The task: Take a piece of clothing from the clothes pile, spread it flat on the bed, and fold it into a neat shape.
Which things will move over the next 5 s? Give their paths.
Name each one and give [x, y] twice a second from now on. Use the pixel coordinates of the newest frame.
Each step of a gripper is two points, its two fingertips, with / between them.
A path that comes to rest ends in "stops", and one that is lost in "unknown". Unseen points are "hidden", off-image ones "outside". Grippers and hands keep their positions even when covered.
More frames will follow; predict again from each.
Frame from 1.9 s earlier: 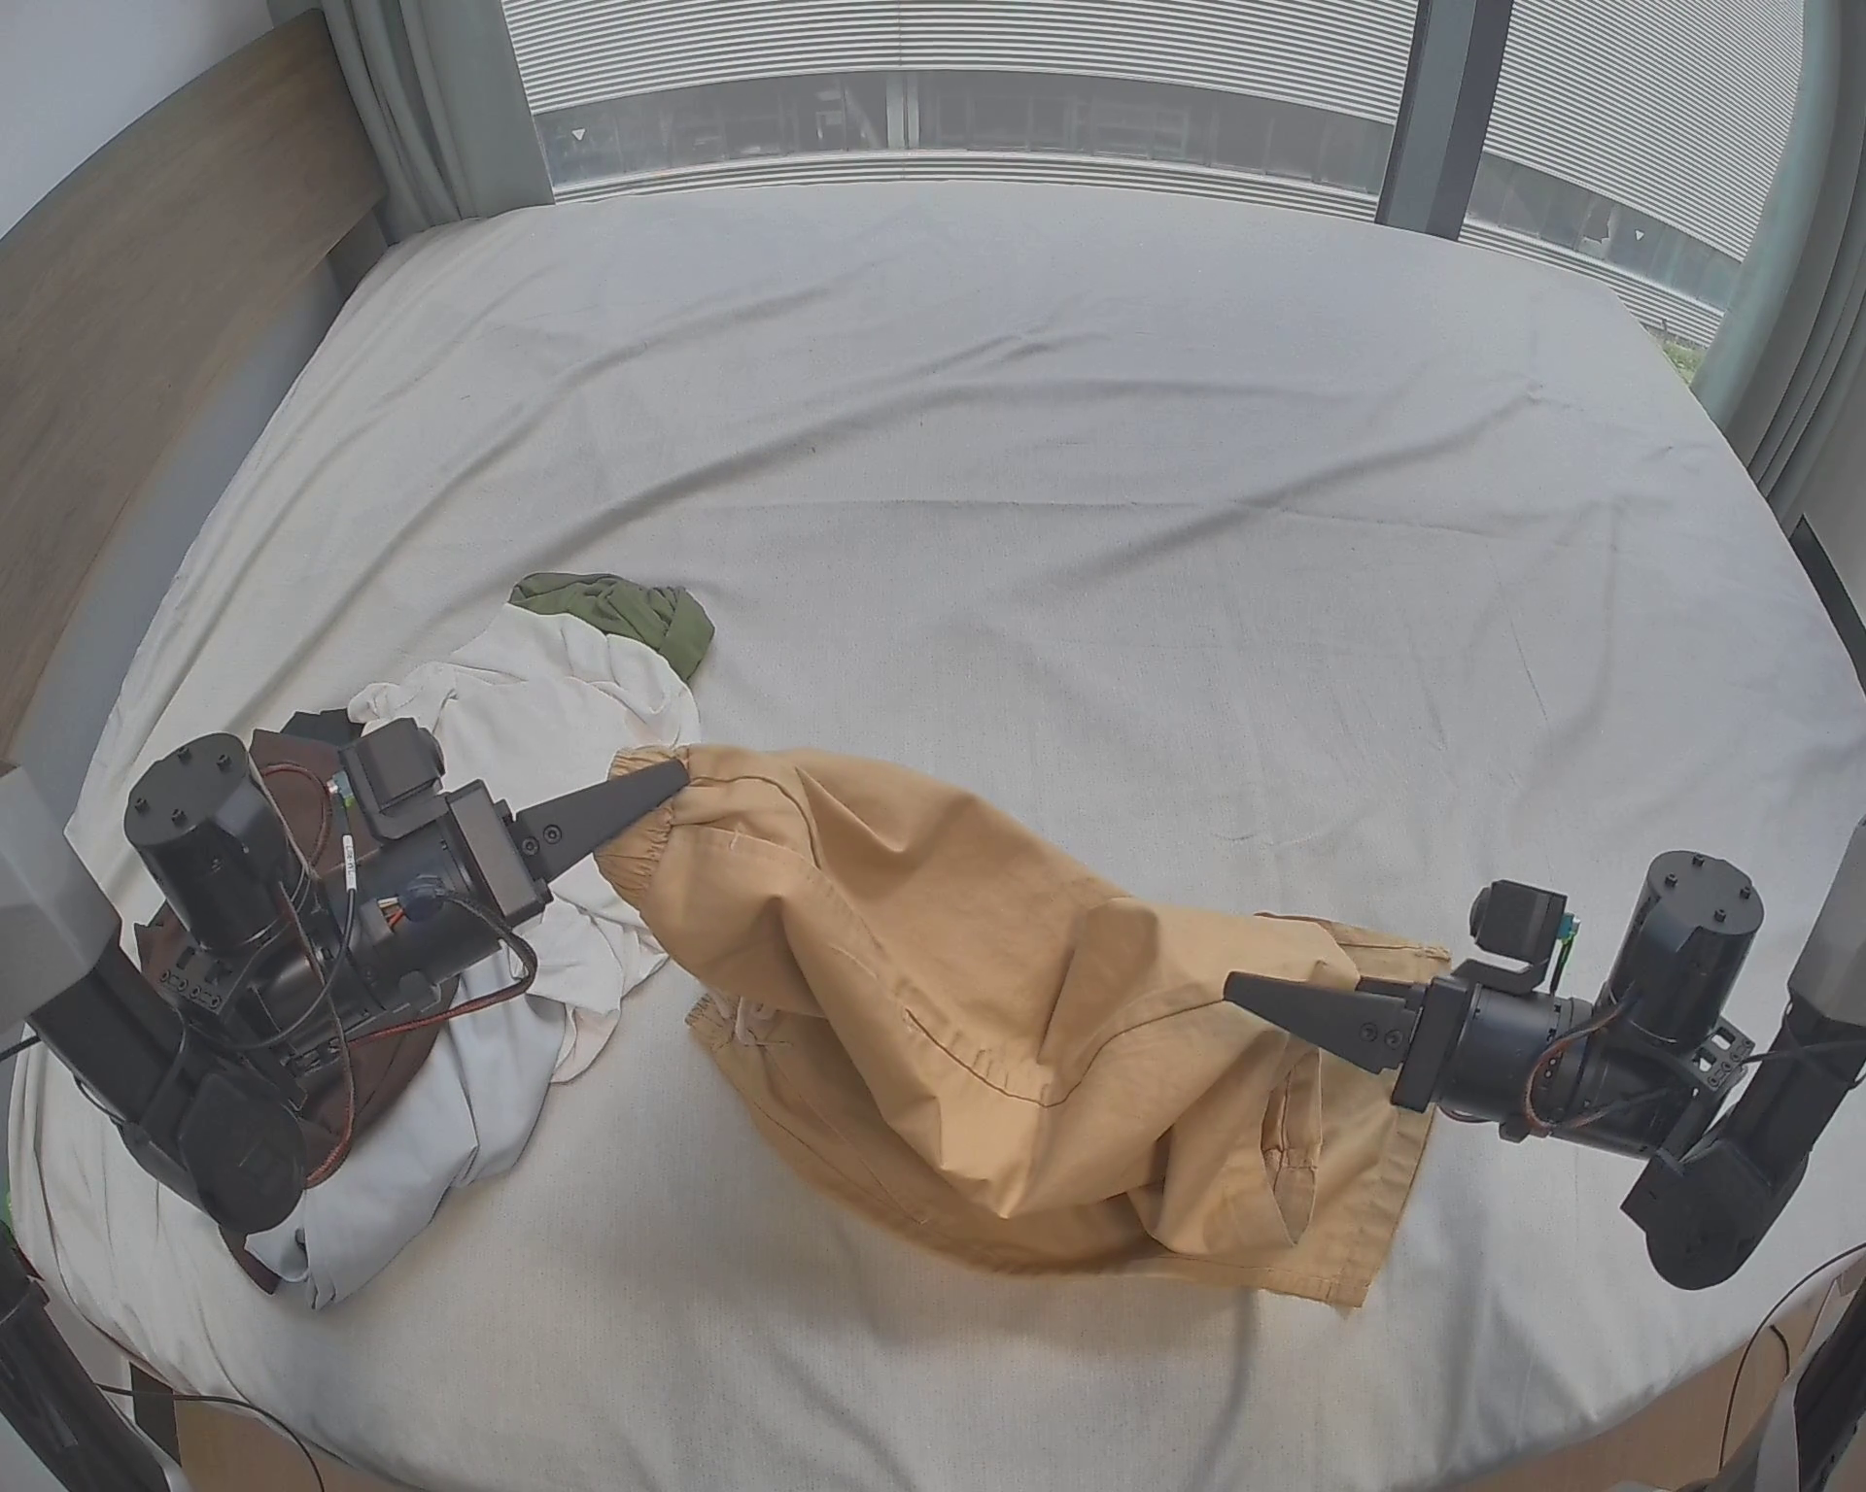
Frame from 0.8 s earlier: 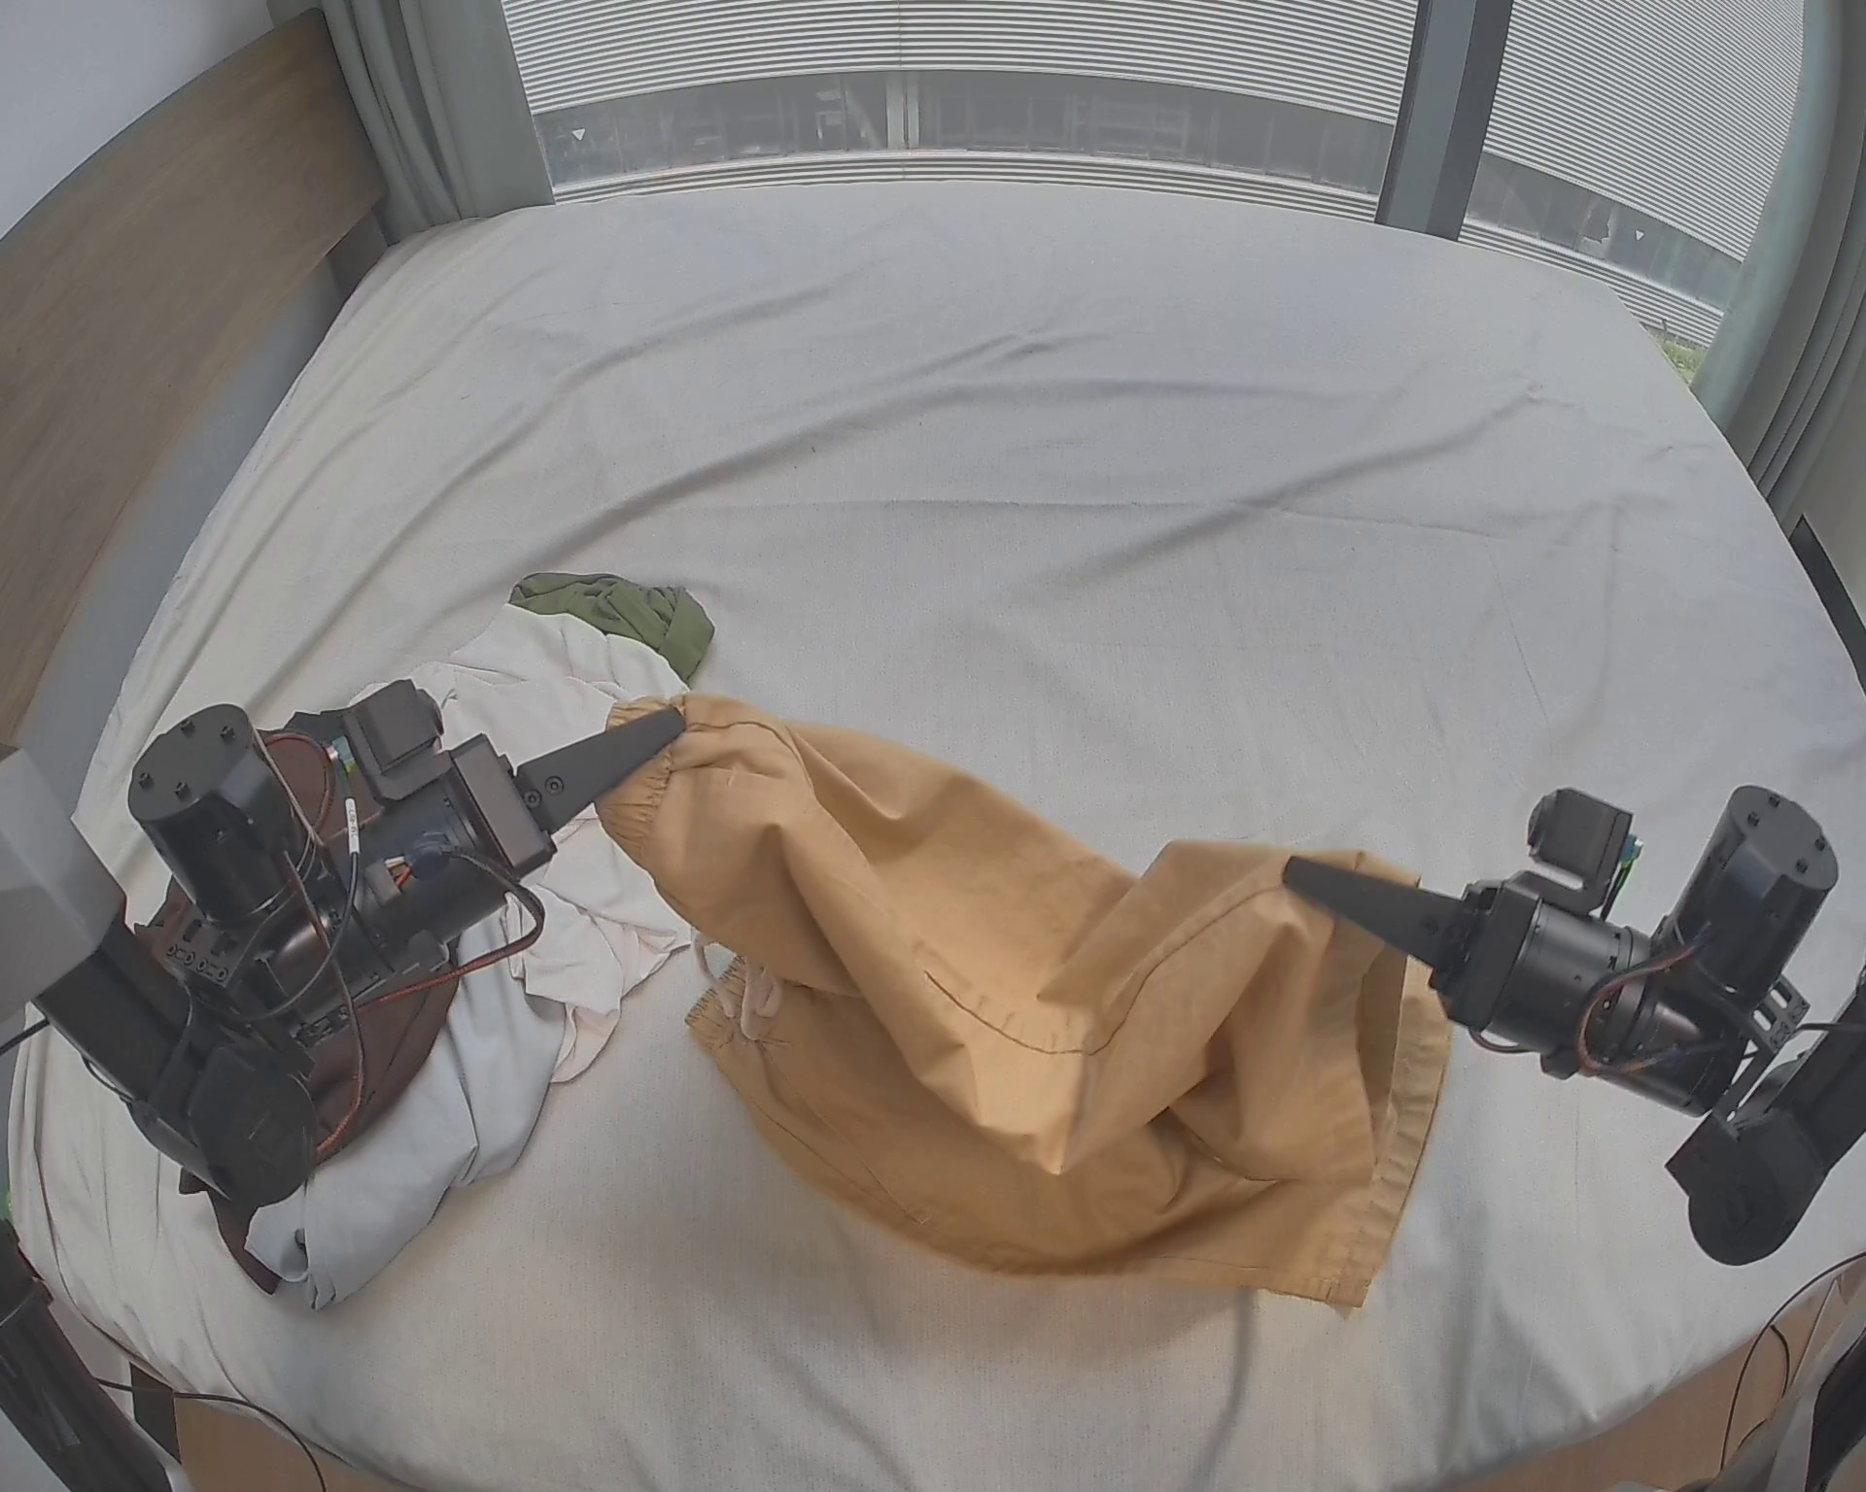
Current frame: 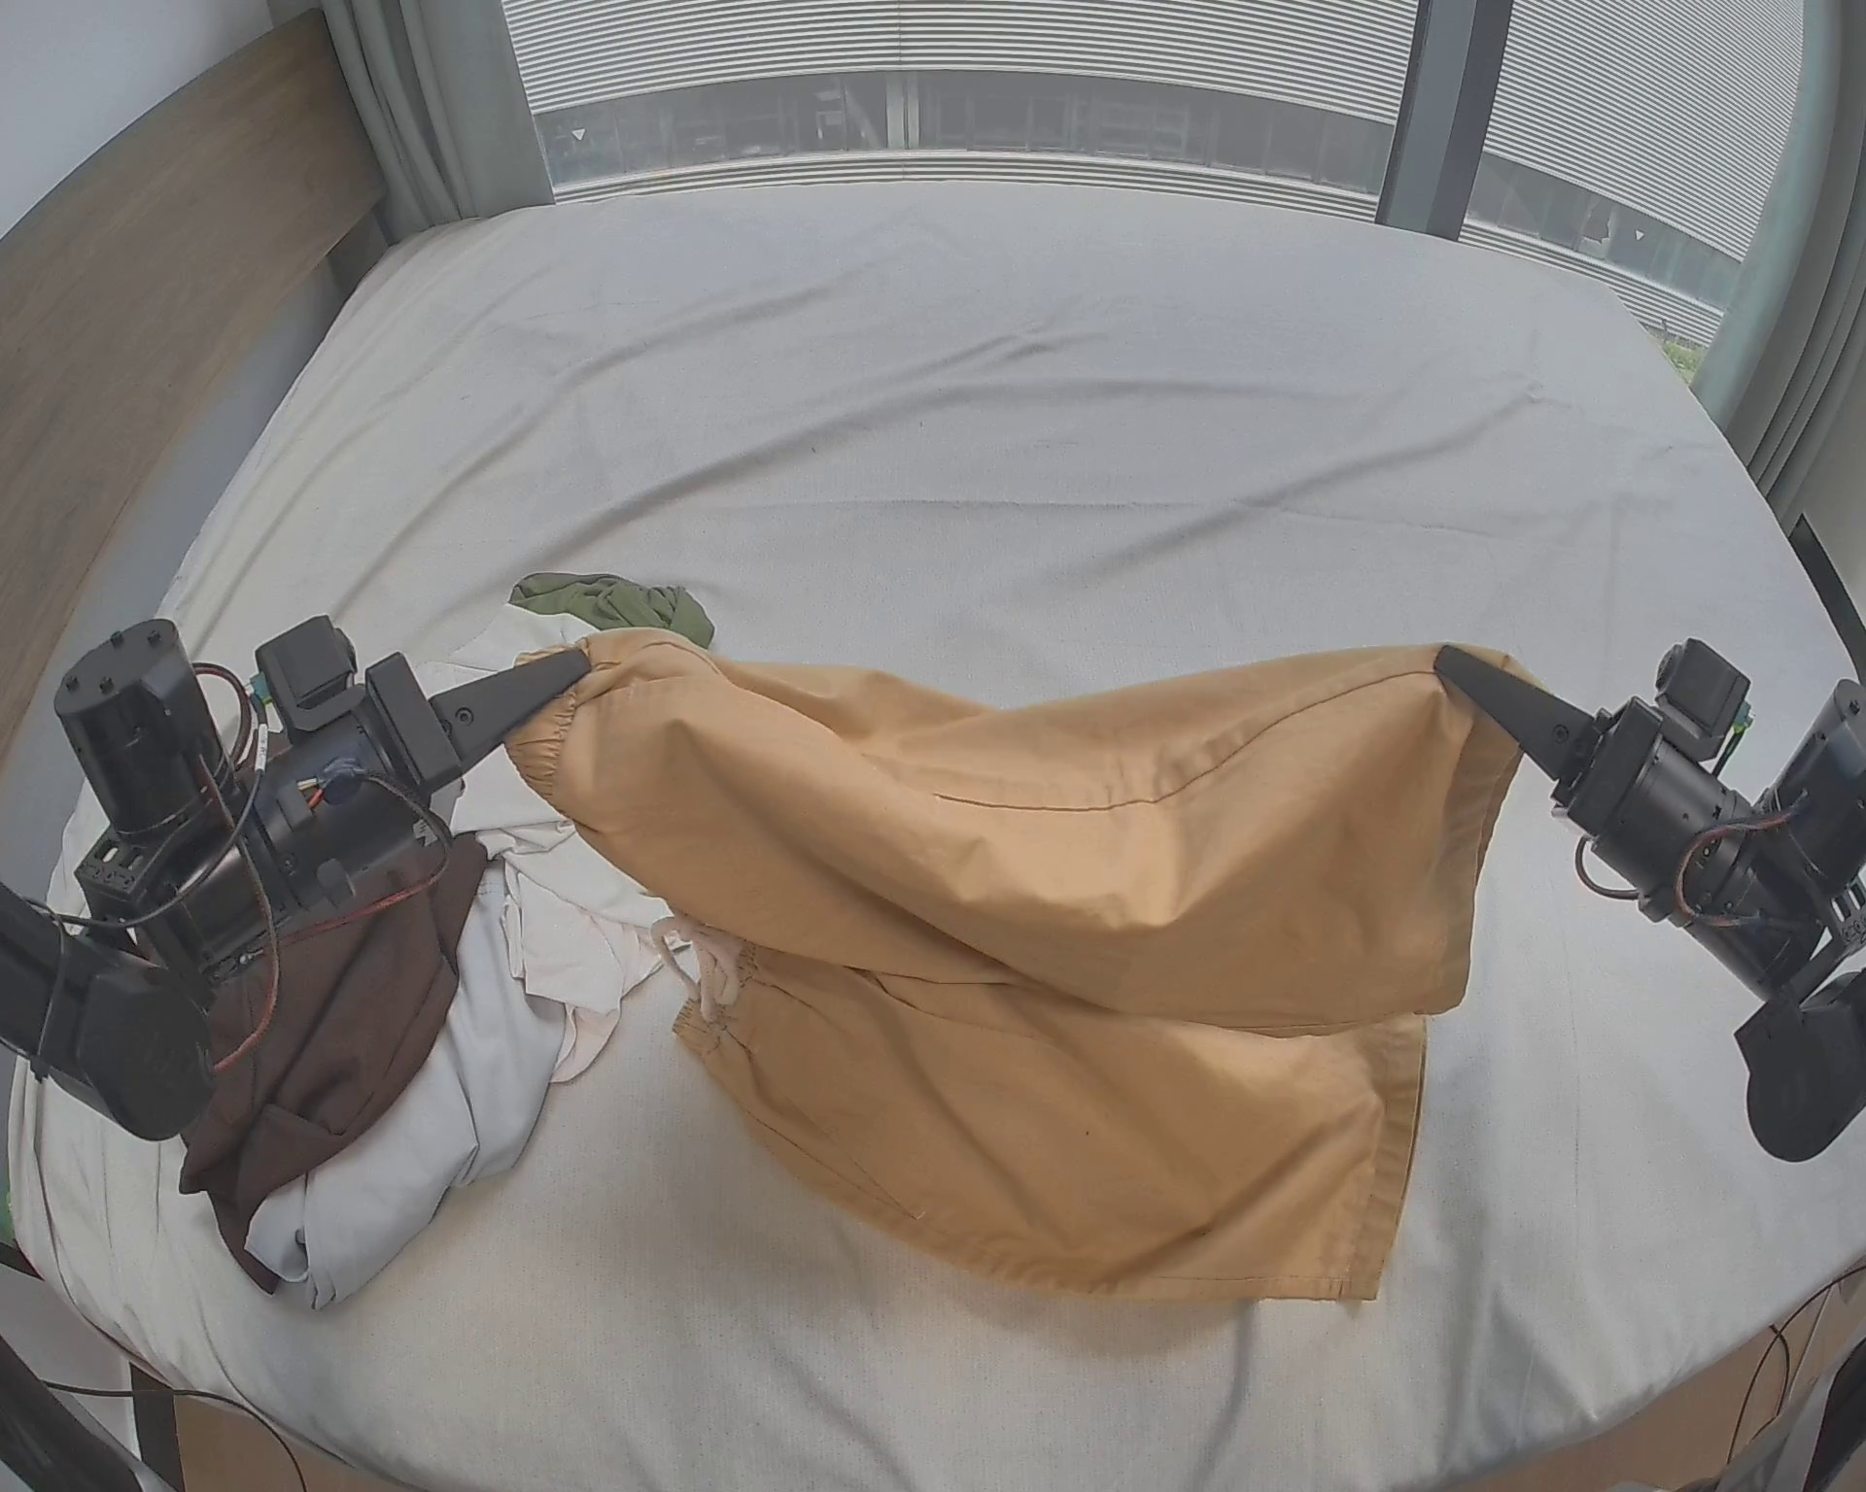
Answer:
tan shorts: [1053, 950] [1051, 908] [1078, 901] [1083, 896] [1084, 891] [1080, 889] [1074, 884] [1073, 893] [1081, 922] [1088, 941] [1088, 941]
robot's left gripper: [571, 662]/[574, 658] [576, 608]/[579, 603] [638, 629]/[642, 626] [664, 659]/[668, 656] [642, 610]/[645, 607] [653, 596]/[657, 593] [663, 561]/[666, 558] [676, 576]/[680, 574] [653, 606]/[716, 552] [632, 705]/[698, 648] [592, 843]/[650, 799]
robot's right gripper: [1453, 647]/[1454, 649] [1491, 608]/[1491, 610] [1516, 585]/[1517, 588] [1533, 577]/[1534, 580] [1534, 587]/[1534, 589] [1493, 628]/[1494, 630] [1459, 593]/[1460, 596] [1417, 597]/[1418, 600] [1395, 604]/[1401, 614] [1385, 604]/[1417, 655] [1442, 736]/[1483, 786]

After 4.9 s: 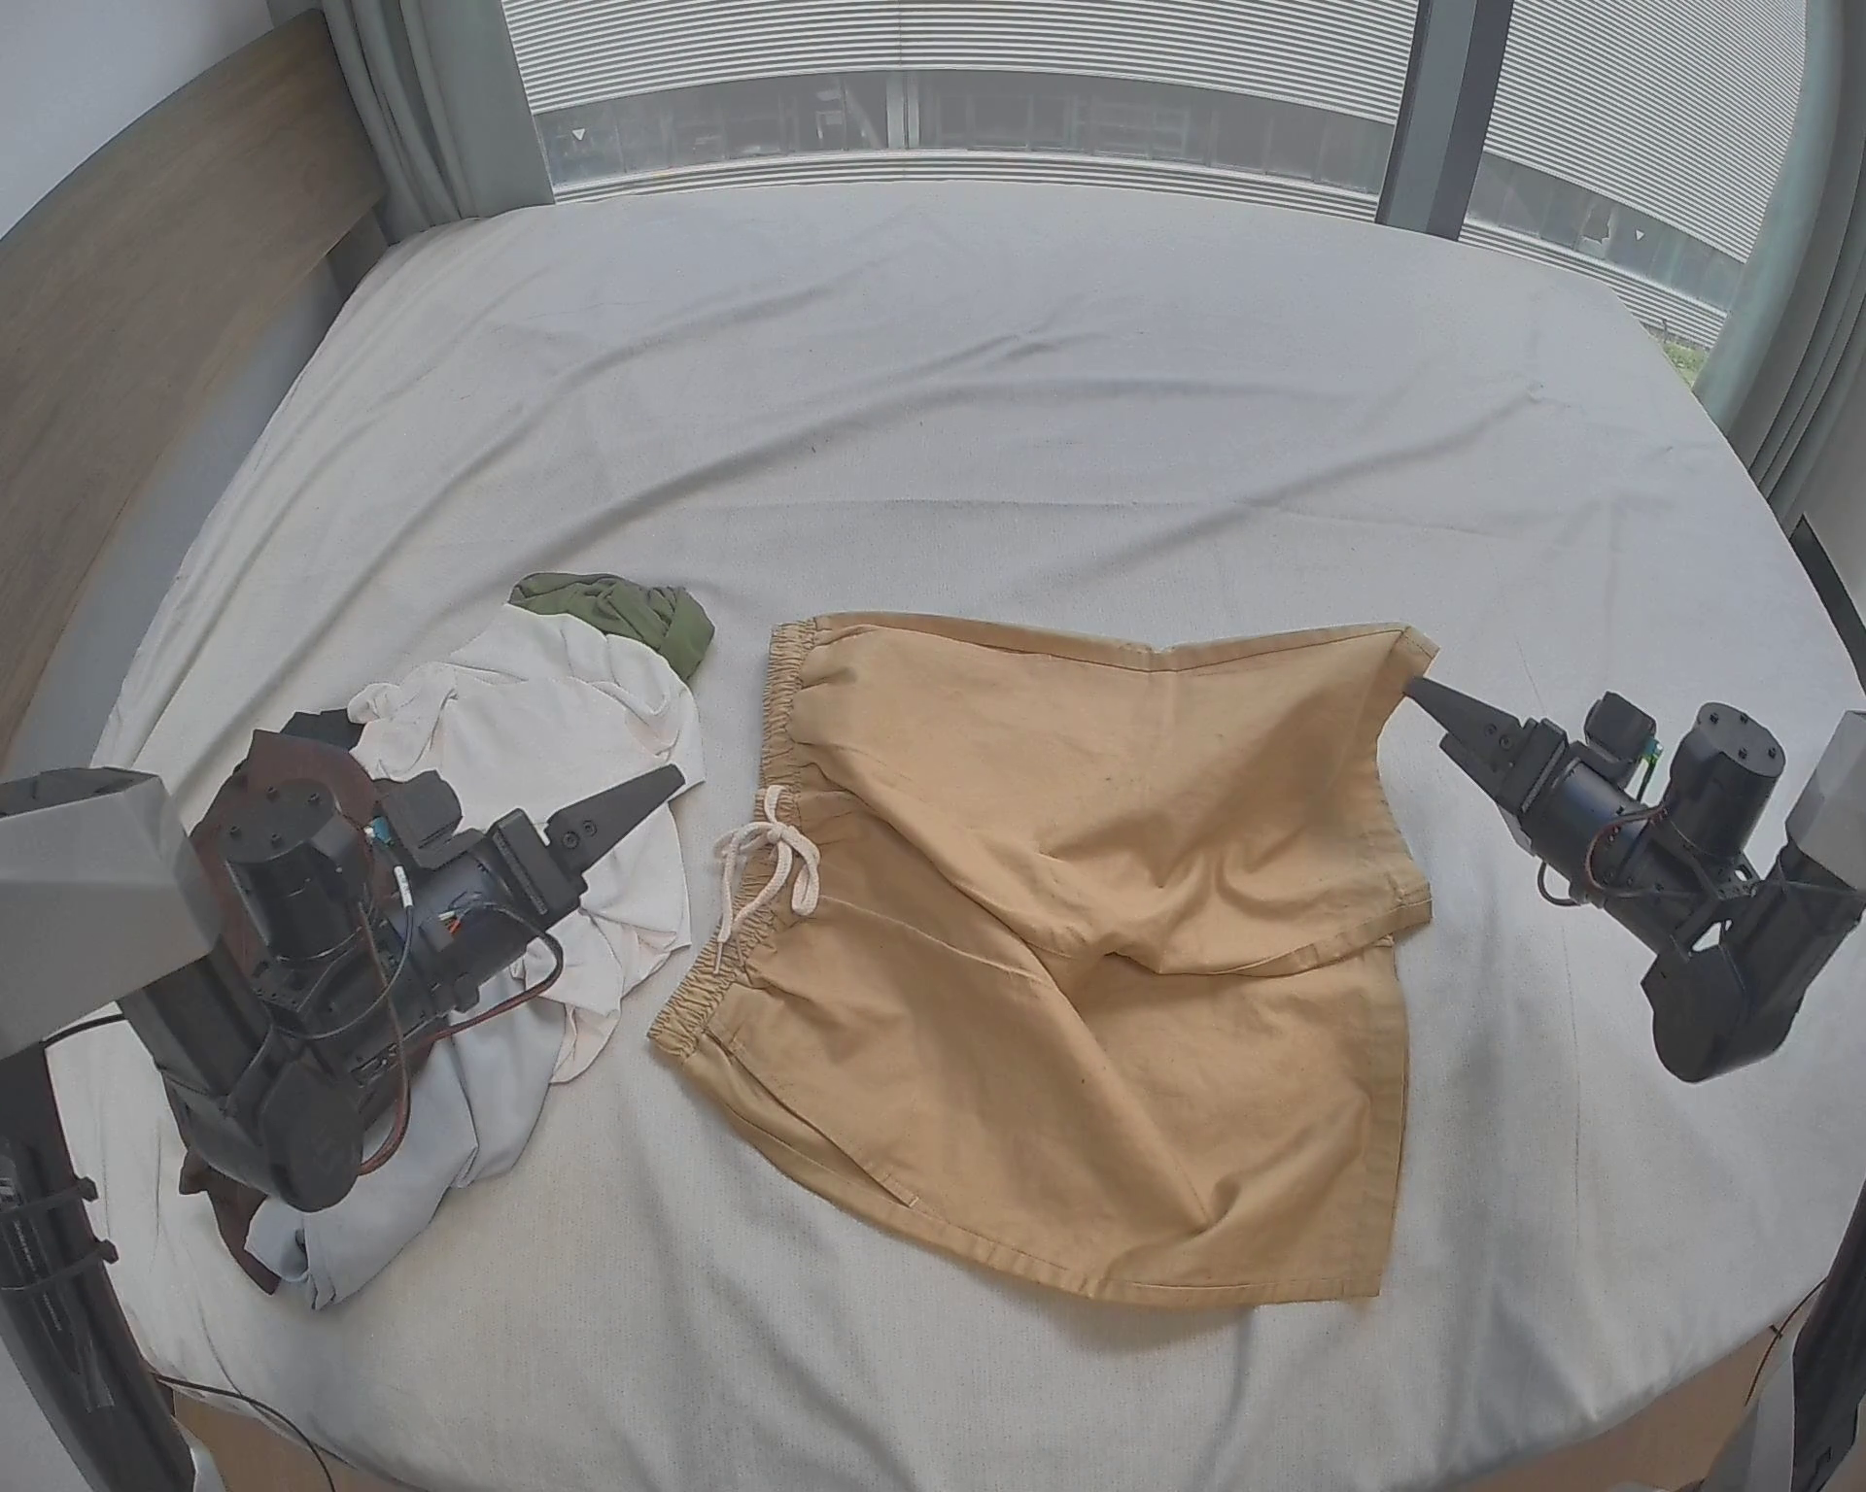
tan shorts: [1088, 941] [1088, 941] [1088, 941] [1088, 941] [1088, 941] [1088, 941] [1088, 941] [1088, 942] [1088, 944] [1083, 970] [1076, 1004]
robot's left gripper: [608, 832]/[668, 782] [582, 918]/[649, 891] [635, 1025]/[712, 1008] [649, 1037]/[725, 1018] [676, 1020]/[714, 1008] [691, 1015]/[697, 1013] [692, 1017]/[698, 1015] [691, 1014]/[697, 1012] [690, 1016]/[696, 1014] [686, 1132]/[692, 1131] [662, 1166]/[669, 1166]
robot's right gripper: [1420, 697]/[1457, 751] [1441, 807]/[1488, 848] [1425, 809]/[1474, 848] [1424, 810]/[1473, 848] [1424, 814]/[1474, 851] [1379, 1078]/[1457, 1065] [1338, 1245]/[1420, 1216] [1316, 1263]/[1389, 1238] [1344, 1271]/[1347, 1270] [1389, 1287]/[1393, 1286] [1391, 1337]/[1395, 1336]

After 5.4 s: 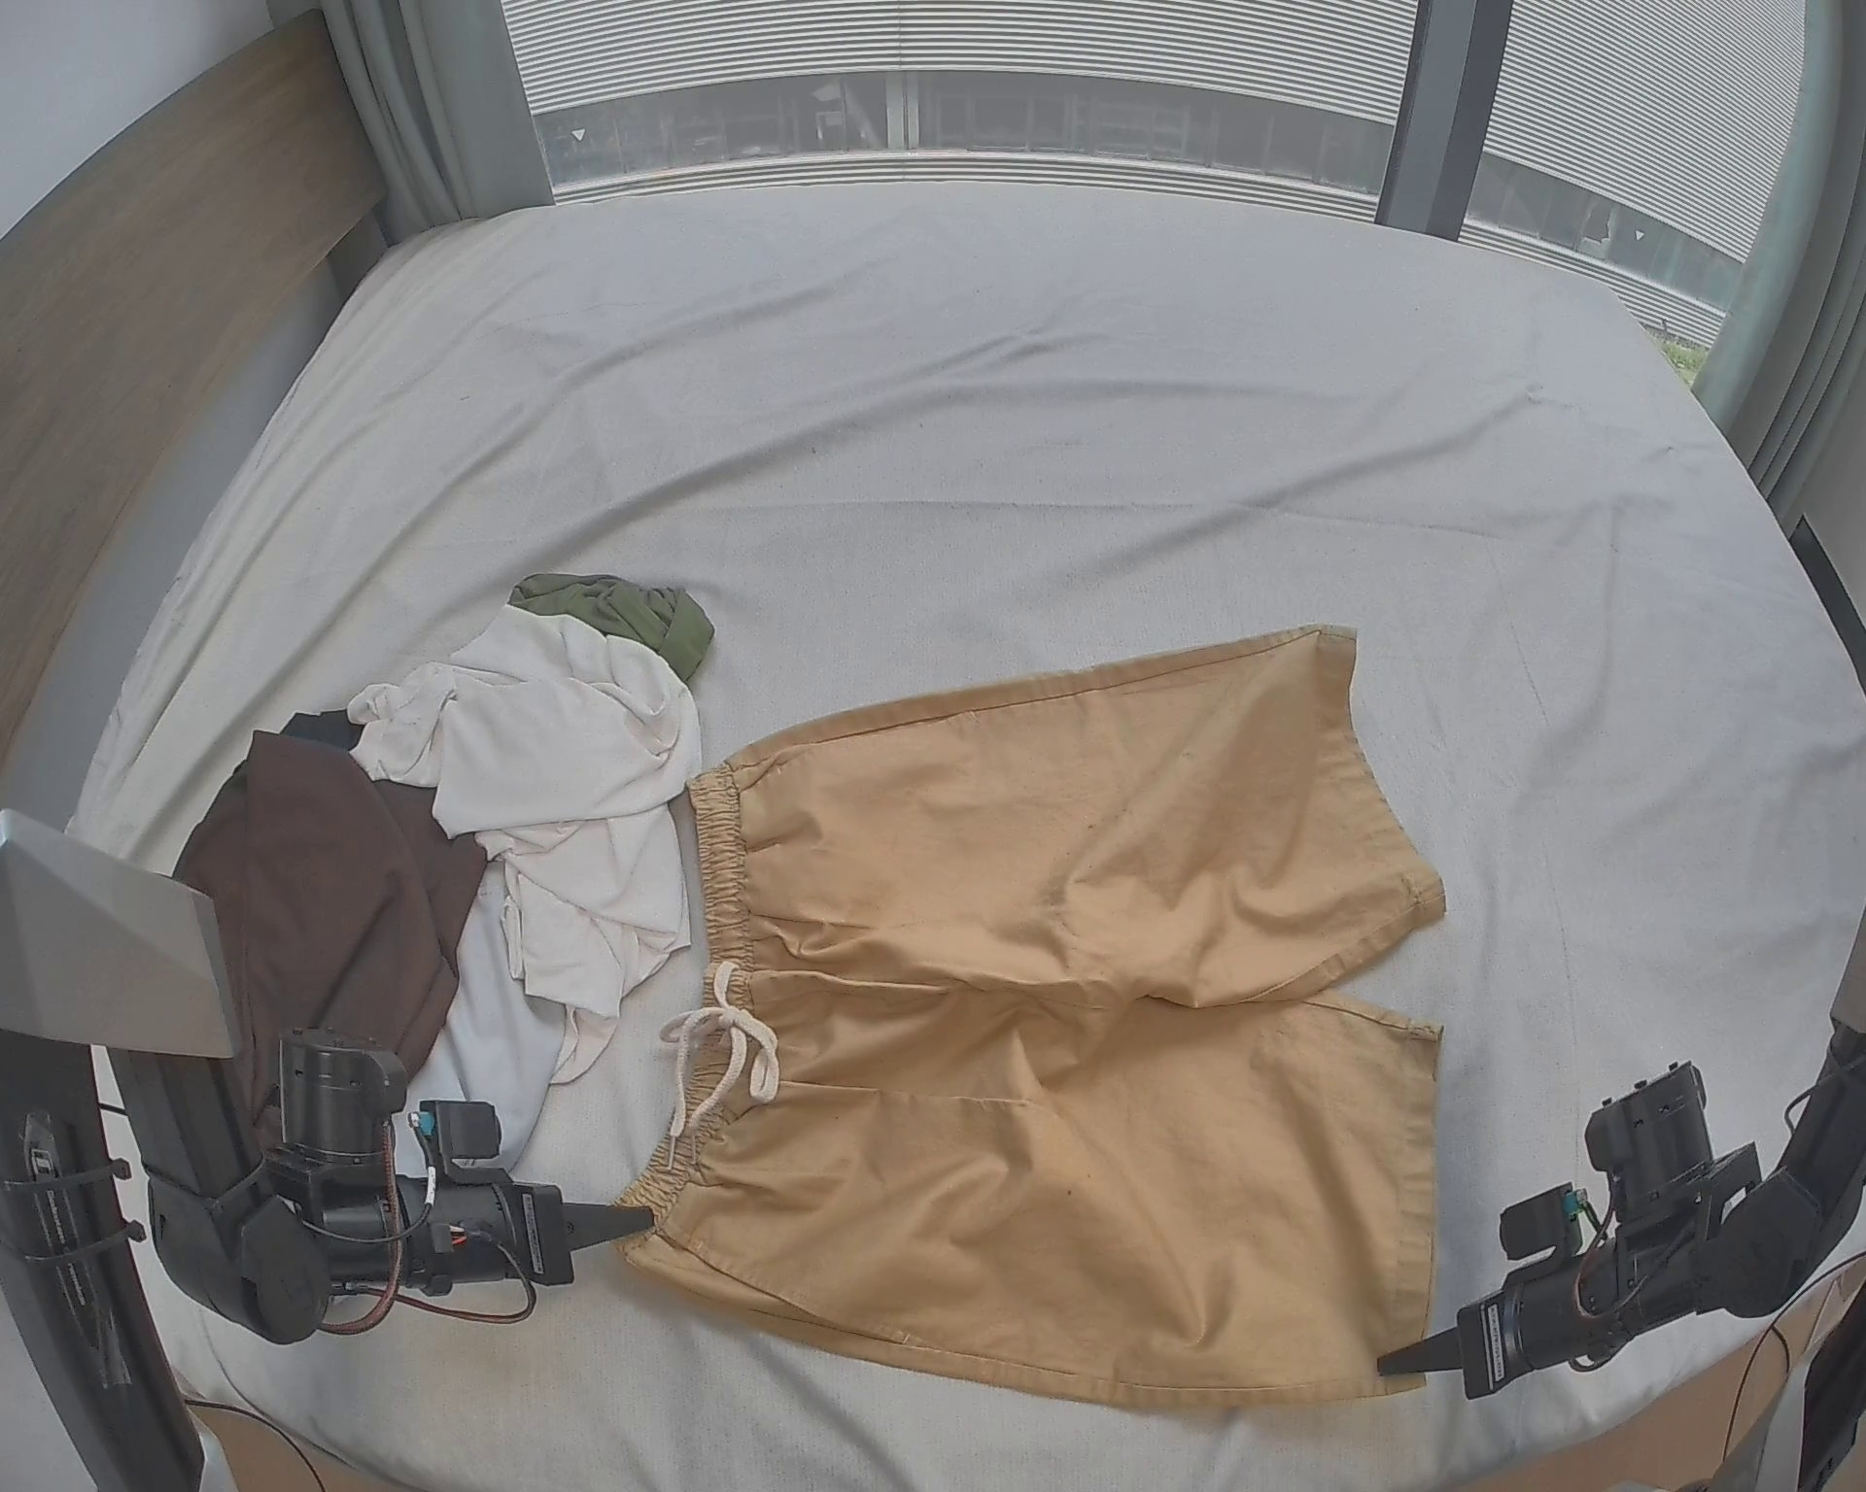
tan shorts: [1067, 1032] [1065, 1032] [1062, 1019] [1058, 980] [1052, 927] [1057, 874] [1086, 850] [1092, 845] [1093, 835] [1083, 828] [1081, 825]
robot's left gripper: [639, 1217]/[646, 1218] [621, 1206]/[627, 1207] [641, 1139]/[645, 1140] [645, 1001]/[647, 999] [635, 953]/[637, 950] [617, 872]/[620, 868] [619, 839]/[622, 834] [651, 830]/[655, 825] [658, 785]/[663, 779] [653, 774]/[658, 768] [648, 795]/[676, 760]
robot's right gripper: [1382, 1364]/[1387, 1362] [1381, 1358]/[1385, 1356] [1373, 1276]/[1376, 1273] [1413, 1086]/[1416, 1085] [1496, 896]/[1498, 897] [1533, 791]/[1534, 793] [1535, 764]/[1537, 766] [1510, 717]/[1511, 720] [1464, 622]/[1466, 625] [1419, 609]/[1421, 612] [1393, 595]/[1399, 604]

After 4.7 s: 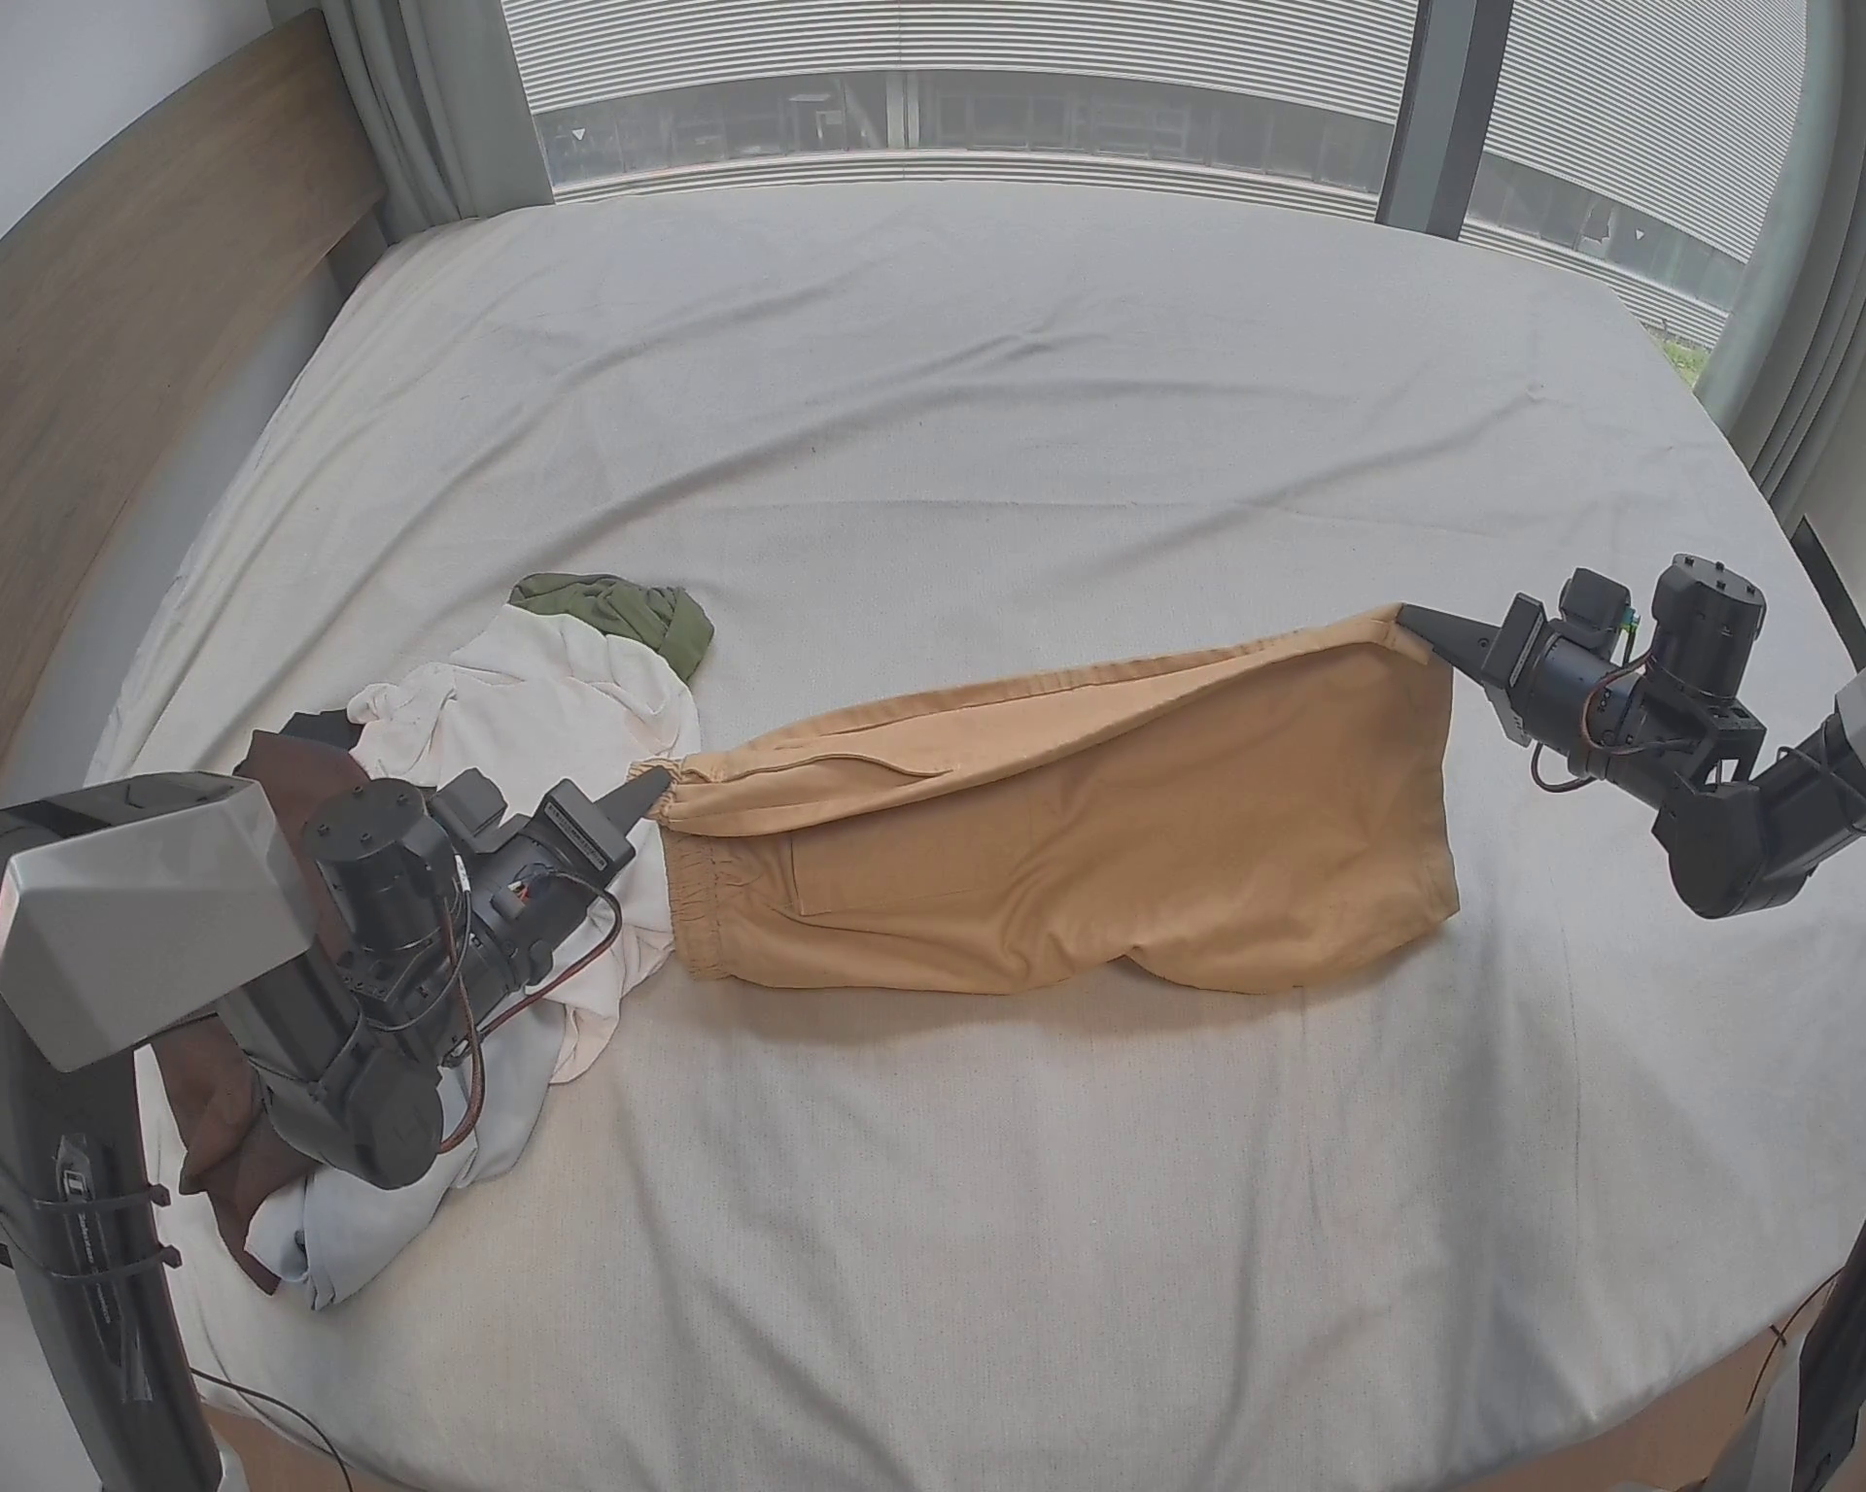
tan shorts: [1079, 828] [1078, 824] [1061, 822] [1061, 822] [1061, 822] [1061, 822] [1061, 822] [1060, 822] [1059, 824] [1060, 828] [1090, 903]
robot's left gripper: [657, 782]/[662, 775] [613, 794]/[669, 717] [611, 791]/[668, 712] [631, 820]/[711, 772] [640, 832]/[727, 795] stops
robot's right gripper: [1402, 614]/[1404, 618] [1379, 554]/[1416, 606] [1385, 641]/[1430, 705] [1411, 770]/[1464, 813] [1365, 904]/[1432, 932] [1337, 949]/[1406, 979] [1316, 928]/[1382, 963] [1282, 872]/[1341, 914] [1267, 891]/[1305, 918] [1265, 913]/[1269, 915] [1334, 1045]/[1339, 1046]

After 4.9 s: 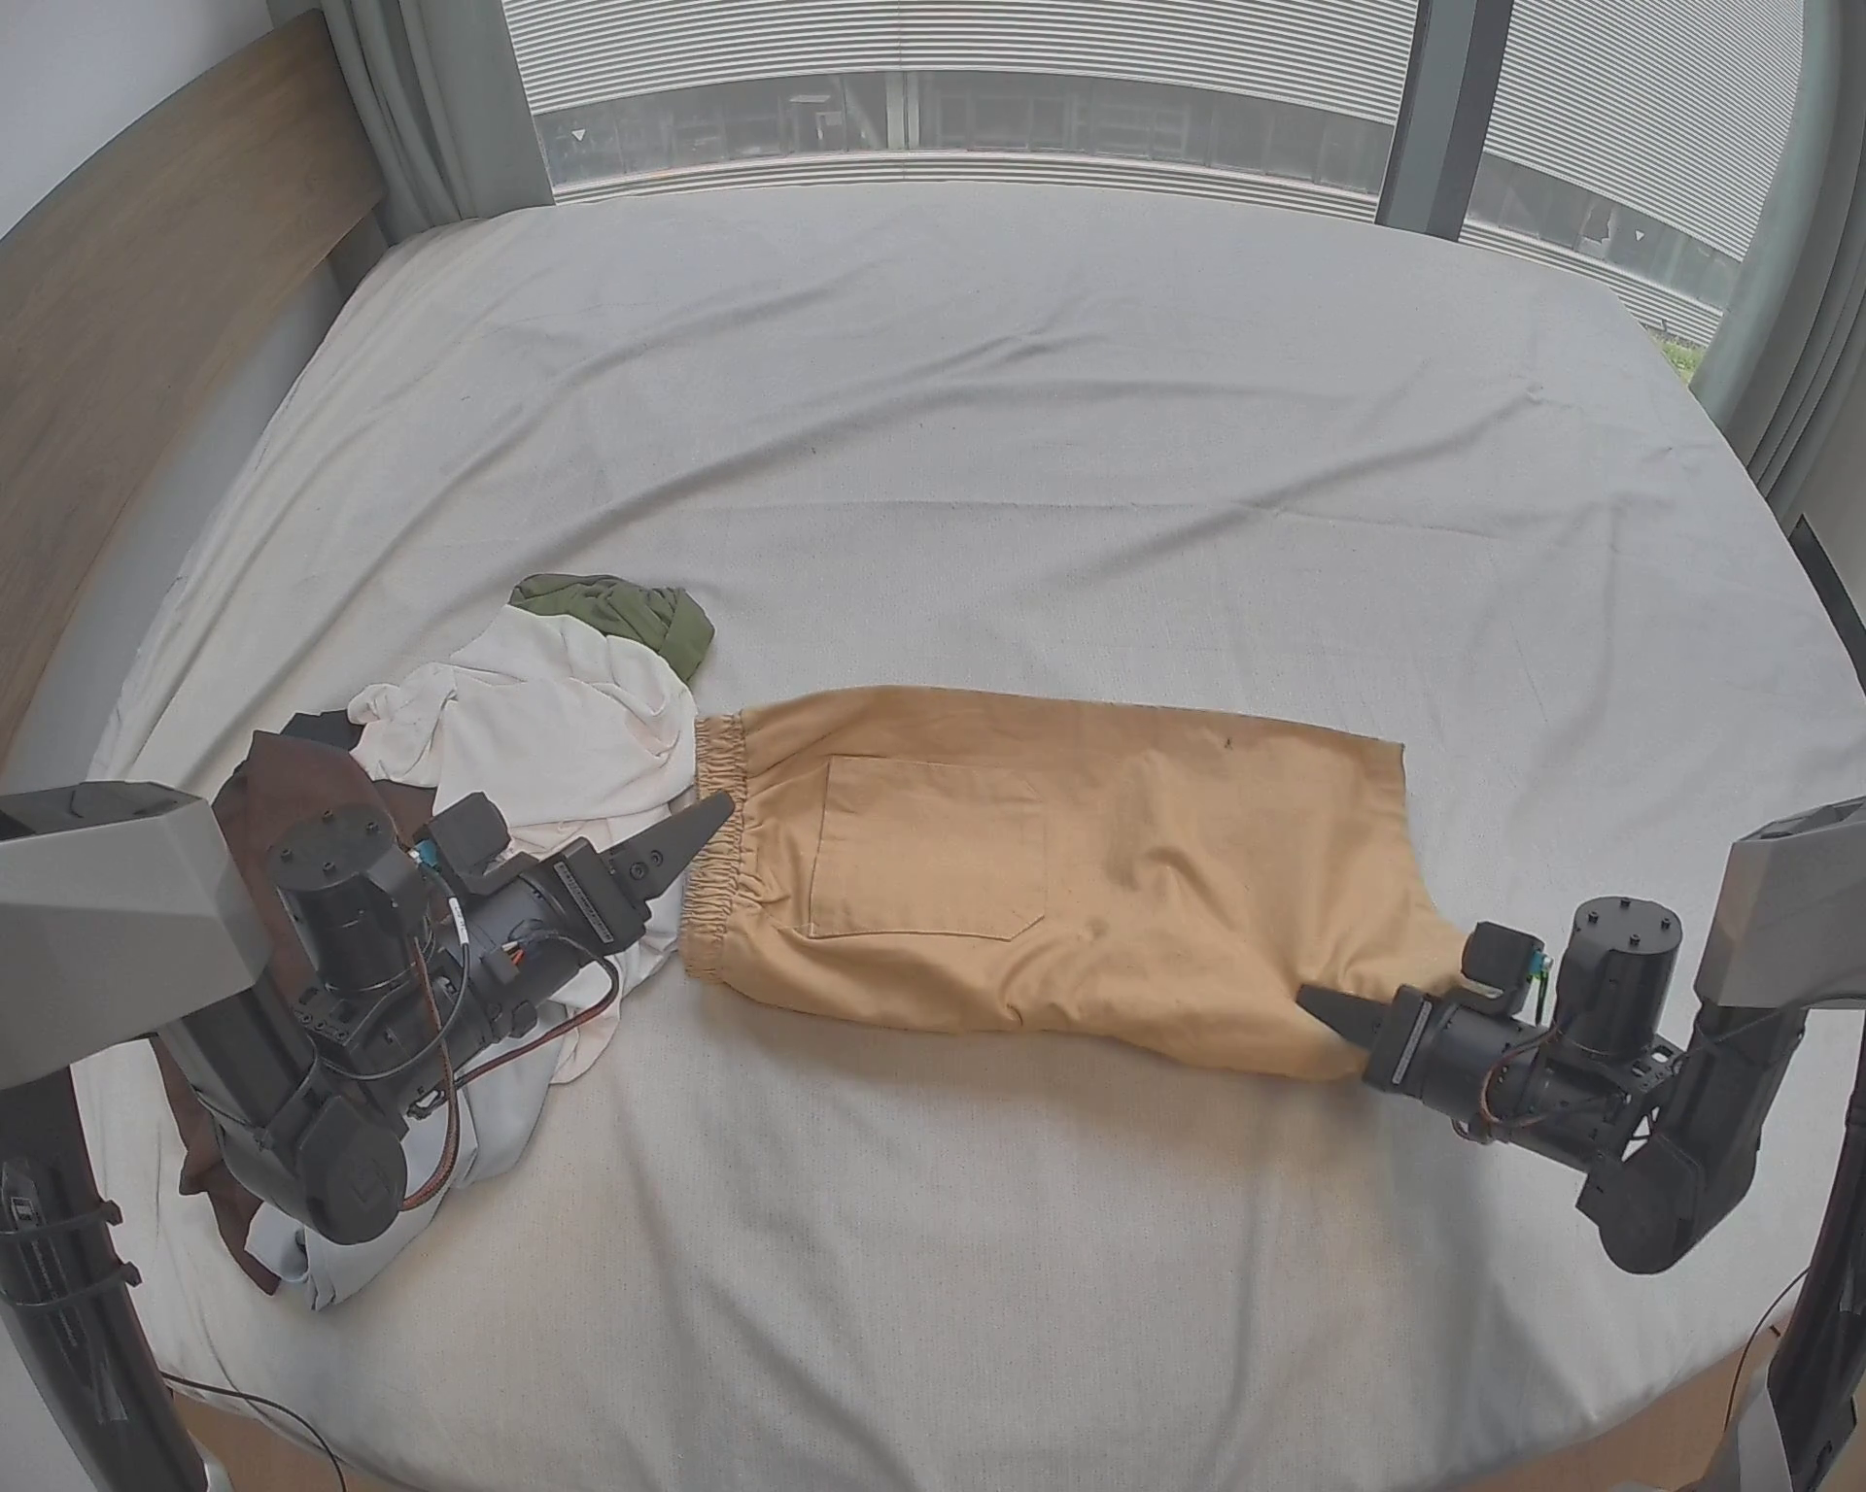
tan shorts: [1076, 880] [1149, 994] [1155, 1001] [1160, 1008] [1160, 1008] [1162, 1008] [1164, 1008] [1142, 1009] [1072, 1016] [1039, 1029] [1083, 1042]
robot's left gripper: [638, 842]/[724, 803] [647, 852]/[733, 814] [696, 939]/[787, 909] [726, 1006]/[819, 979] [766, 1049]/[856, 1014] [814, 1058]/[891, 999] [824, 1013]/[889, 940] [825, 976]/[836, 964] [714, 978]/[724, 969] [661, 971]/[670, 964] [830, 945]/[845, 943]
robot's right gripper: [1312, 1007]/[1317, 1008] [1400, 1134]/[1405, 1134] [1373, 1162]/[1443, 1159] [1265, 1298]/[1361, 1268] [1187, 1304]/[1278, 1252] [1190, 1265]/[1277, 1211] [1213, 1185]/[1296, 1130] [1219, 1171]/[1302, 1117] [1238, 1128]/[1320, 1087] [1228, 1141]/[1311, 1101] [1233, 1114]/[1314, 1073]

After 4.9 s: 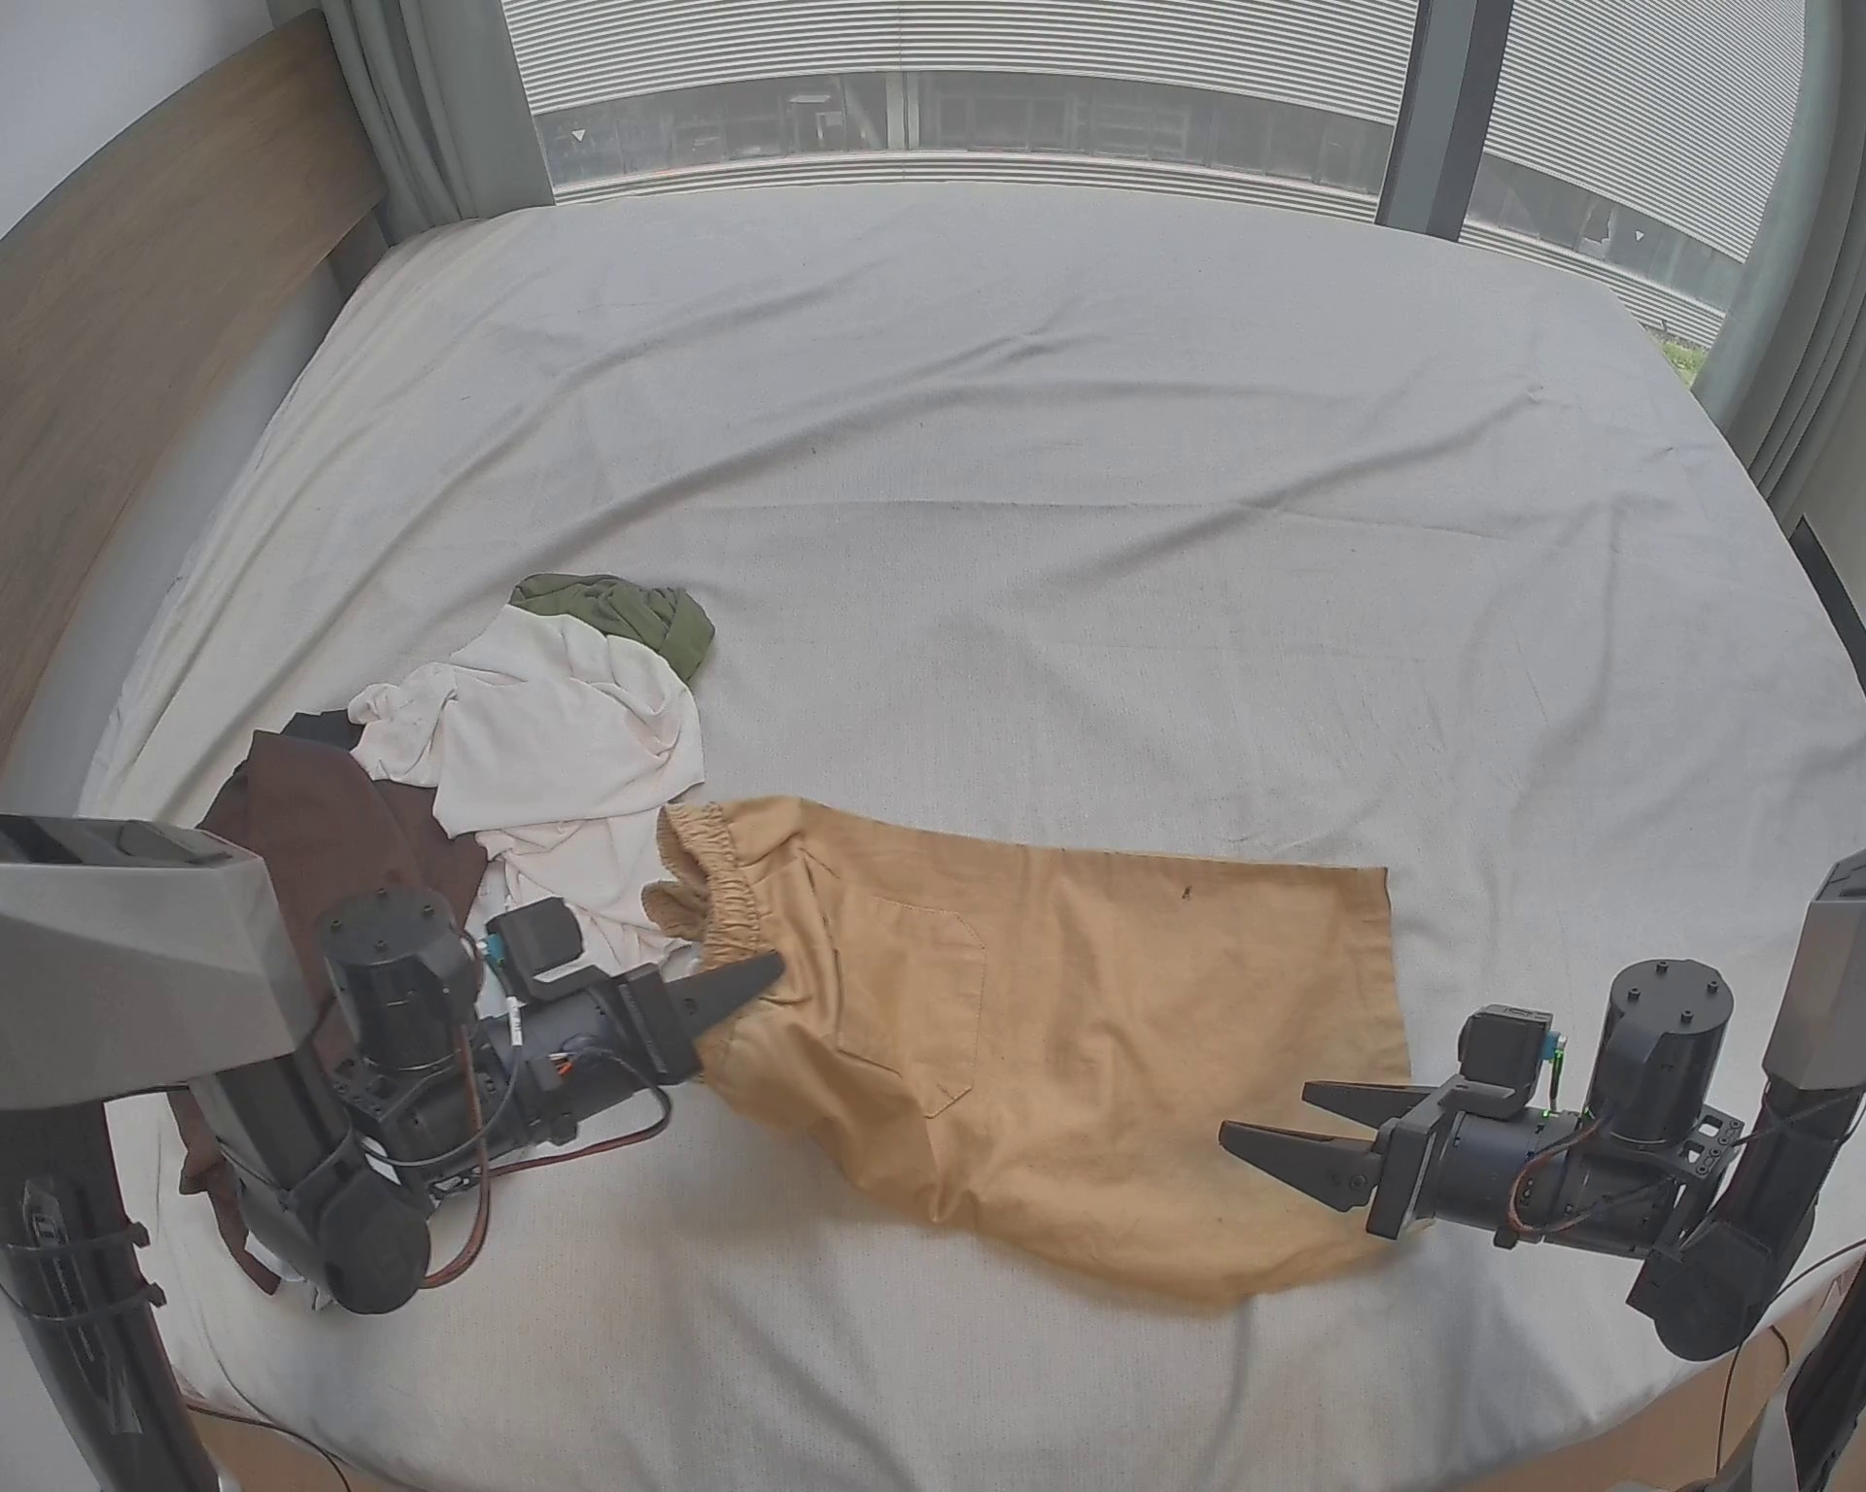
tan shorts: [1070, 1040] [1135, 1051] [1194, 1055] [1221, 1057] stops
robot's left gripper: [780, 958]/[794, 955] [1006, 947]/[1024, 947] [1180, 1000]/[1202, 1001] [1277, 997]/[1300, 998] [1247, 1012]/[1381, 1015] [1105, 934]/[1244, 914] [791, 926]/[899, 909] [634, 944]/[731, 965] [647, 1028]/[750, 1082] [659, 1053]/[761, 1107] [663, 1054]/[765, 1109]
robot's right gripper: [1228, 1124]/[1311, 1083] [1277, 1009]/[1346, 985] [1302, 924]/[1363, 908] [1314, 887]/[1371, 879] [1327, 861]/[1382, 857] [1324, 872]/[1380, 868] [1309, 909]/[1368, 902] [1299, 1057]/[1381, 1026] [1366, 1148]/[1460, 1113] [1329, 1196]/[1421, 1175] [1267, 1199]/[1354, 1188]

